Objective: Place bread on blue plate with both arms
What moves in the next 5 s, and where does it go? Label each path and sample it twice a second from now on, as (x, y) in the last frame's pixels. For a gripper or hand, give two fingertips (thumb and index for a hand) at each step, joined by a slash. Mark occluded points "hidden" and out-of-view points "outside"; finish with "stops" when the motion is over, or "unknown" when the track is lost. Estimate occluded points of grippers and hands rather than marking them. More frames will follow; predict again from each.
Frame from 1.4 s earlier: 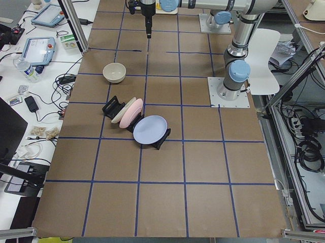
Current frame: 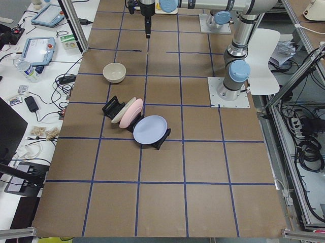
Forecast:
blue plate: (150, 130) (150, 130) (150, 130) (150, 130) (150, 130) (150, 130) (150, 130) (150, 130) (150, 130) (151, 126) (154, 120)
robot's left gripper: (149, 38)/(149, 29) (149, 38)/(149, 29) (149, 39)/(149, 29) (146, 51)/(144, 40) (147, 71)/(141, 60) (156, 95)/(146, 84) (168, 124)/(156, 113) (162, 140)/(153, 132) (161, 142)/(155, 136) (160, 141)/(158, 139) (159, 139)/(159, 139)
robot's right gripper: outside outside outside (163, 4)/outside (165, 7)/(166, 1) (166, 9)/(166, 3) (166, 11)/(166, 6) (167, 9)/(167, 7) stops

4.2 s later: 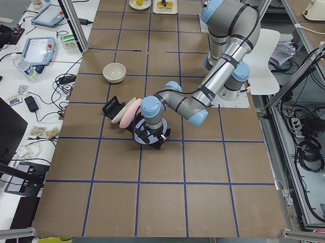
blue plate: (150, 130) (152, 124) (155, 118) (157, 112) (145, 74) (141, 51) (144, 44) (147, 41) (150, 47) stops
robot's left gripper: (161, 142)/(156, 137) (159, 140)/(159, 140) (159, 137)/(159, 137) (168, 121)/(168, 121) (156, 88)/(156, 88) (139, 50)/(139, 50) (142, 45)/(142, 45) (147, 49)/(147, 49) (148, 54)/(148, 54) (141, 51)/(144, 42) (149, 40)/(152, 30)
robot's right gripper: (167, 7)/(167, 6) (167, 7)/(167, 6) (167, 6)/(167, 5) (166, 5)/(166, 4) (166, 3)/(166, 3) (165, 0)/outside outside outside outside (156, 12)/(156, 11) (153, 28)/(153, 27)

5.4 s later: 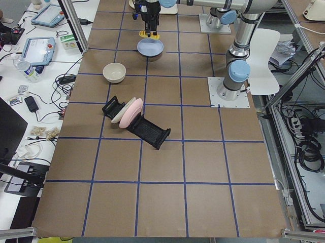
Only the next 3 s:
yellow ridged bread: (149, 35) (151, 40) (151, 45) stops
human hand: outside outside (2, 29)/(5, 28) (7, 29)/(12, 29) (11, 25)/(17, 24) (8, 28)/(13, 26) (5, 31)/(9, 29)
robot's left gripper: (155, 36)/(157, 26) (149, 38)/(150, 28) stops
robot's right gripper: (151, 39)/(151, 38) (152, 43)/(152, 42) (153, 48)/(154, 43) (147, 39)/(149, 33) (148, 22)/(150, 15) (155, 8)/(156, 1) outside

